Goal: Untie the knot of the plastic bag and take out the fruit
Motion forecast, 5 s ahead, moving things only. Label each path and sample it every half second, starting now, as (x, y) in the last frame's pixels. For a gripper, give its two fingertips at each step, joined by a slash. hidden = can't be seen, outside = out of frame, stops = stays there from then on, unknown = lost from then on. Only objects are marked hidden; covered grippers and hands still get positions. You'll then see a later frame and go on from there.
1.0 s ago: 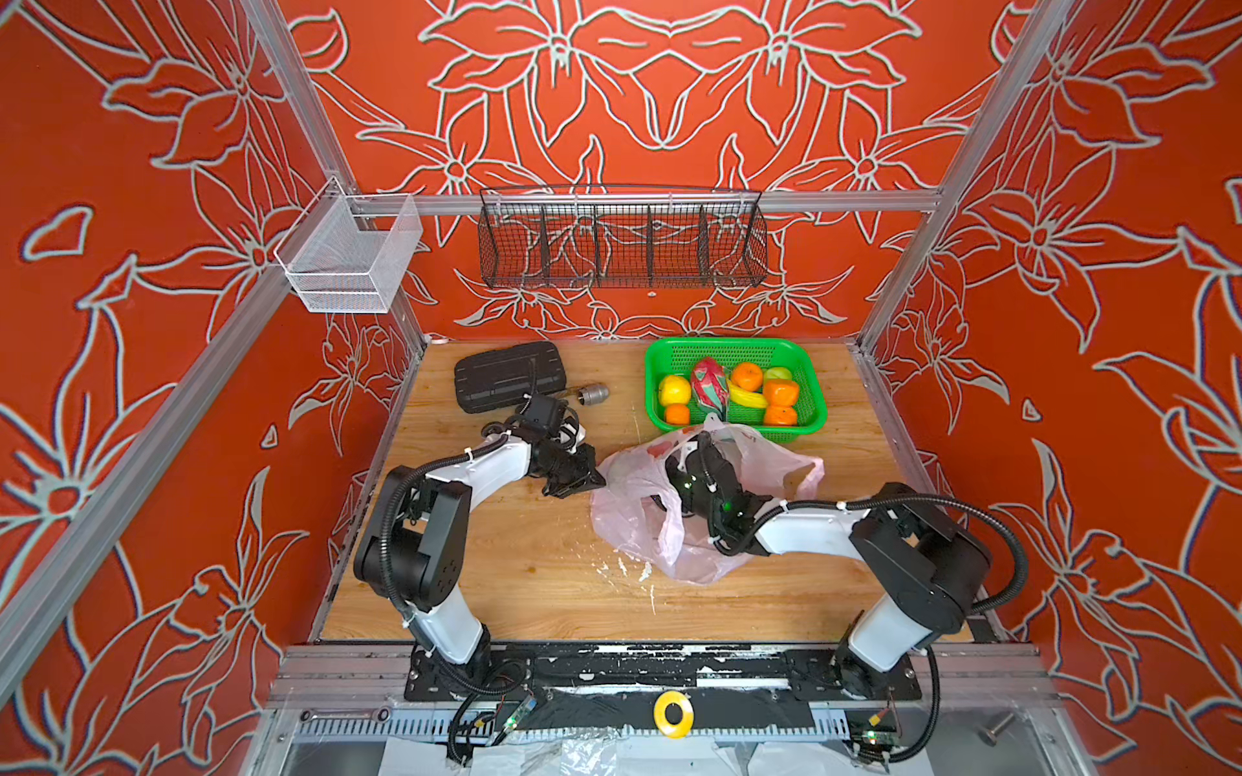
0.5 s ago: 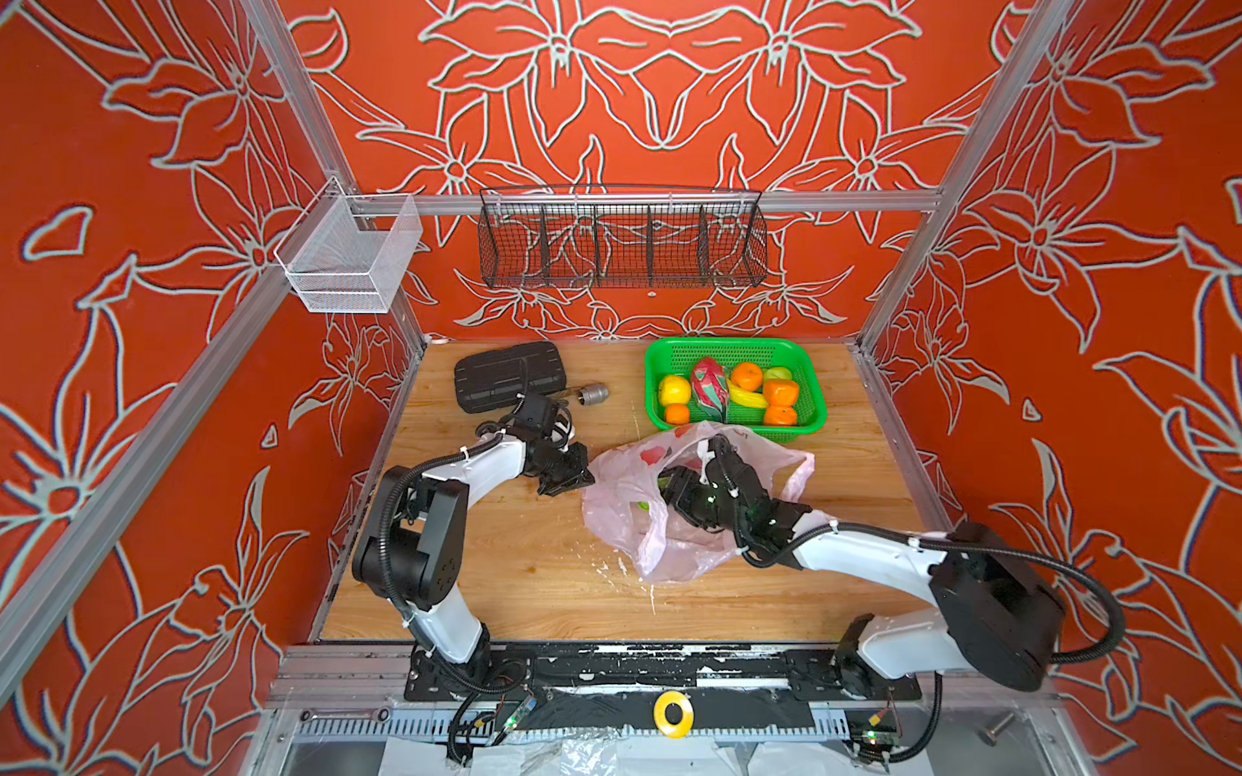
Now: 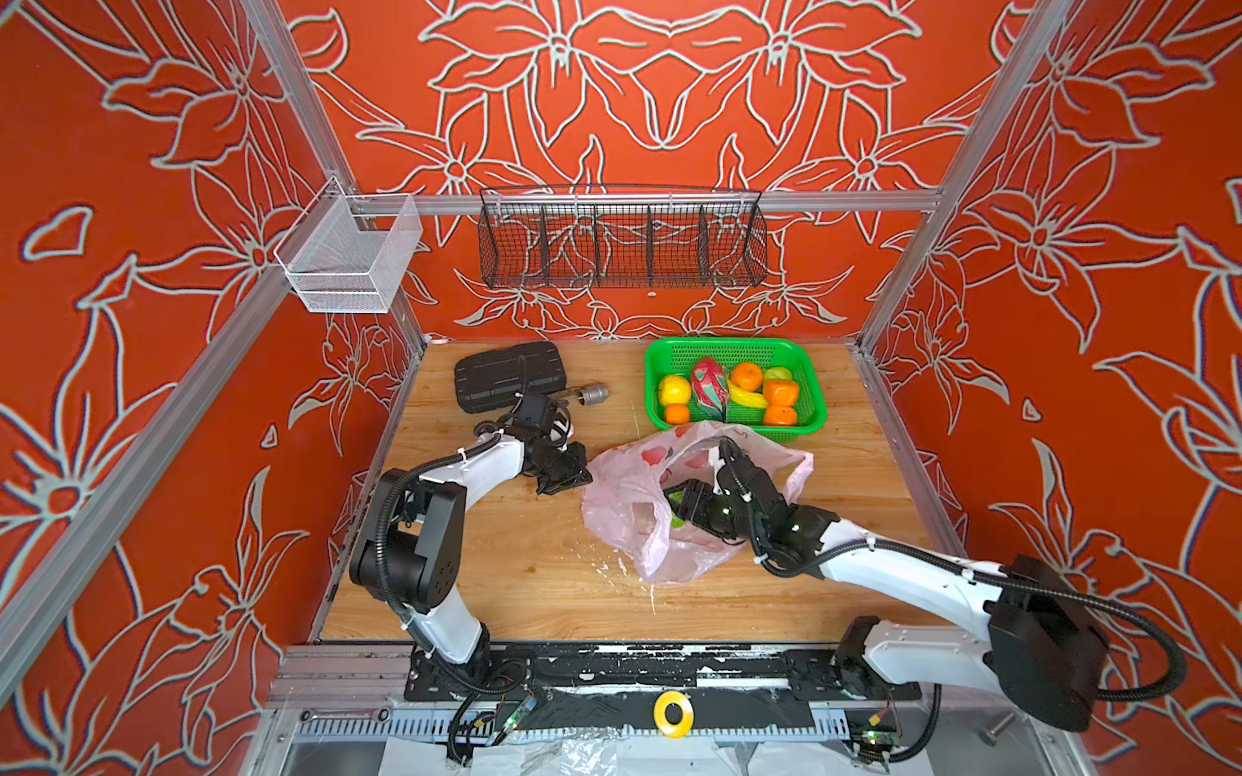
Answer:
pink plastic bag: (683, 499) (681, 501) (681, 501) (687, 501) (691, 514) (682, 528) stops
round green fruit: (679, 504) (693, 508) (725, 455) (749, 384) (753, 384) (755, 386) (744, 385) (742, 396) (745, 412) stops
left gripper: (590, 483)/(592, 477) (567, 477)/(572, 468) (596, 445)/(598, 429) (664, 438)/(664, 423) (690, 515)/(696, 504) (684, 541)/(692, 528) (673, 518)/(684, 499) (649, 496)/(661, 469) (608, 499)/(616, 469) (551, 511)/(550, 476) (530, 513)/(527, 479)
right gripper: (675, 512)/(668, 491) (699, 520)/(685, 495) (731, 471)/(719, 441) (753, 396)/(743, 371) (757, 394)/(748, 372) (758, 393)/(748, 372) (749, 390)/(737, 371) (756, 378)/(746, 360) (775, 389)/(768, 371) (790, 460)/(785, 434) (796, 492)/(792, 462)

